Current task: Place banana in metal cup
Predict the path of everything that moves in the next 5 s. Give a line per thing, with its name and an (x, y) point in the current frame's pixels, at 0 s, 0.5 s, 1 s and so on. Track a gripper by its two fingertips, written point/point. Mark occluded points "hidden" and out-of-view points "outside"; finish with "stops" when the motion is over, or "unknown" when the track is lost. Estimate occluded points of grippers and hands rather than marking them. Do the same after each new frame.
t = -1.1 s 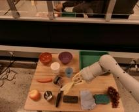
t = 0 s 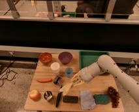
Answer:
yellow banana: (67, 88) (54, 92) (48, 97) (46, 97) (44, 98) (43, 98) (42, 98) (42, 98) (43, 98) (44, 98) (45, 98)
robot's right gripper: (72, 84)/(71, 82) (59, 86)/(58, 85) (52, 91)/(51, 90) (50, 92)/(49, 91) (50, 91)/(49, 89) (48, 95)/(46, 93) (45, 95)/(44, 94) (45, 94)/(44, 92) (47, 92)/(46, 91) (49, 92)/(48, 91) (50, 94)/(46, 90)

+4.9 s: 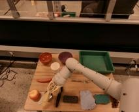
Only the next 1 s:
robot's right gripper: (50, 94)/(47, 90) (53, 97)/(43, 87) (55, 98)/(43, 85)

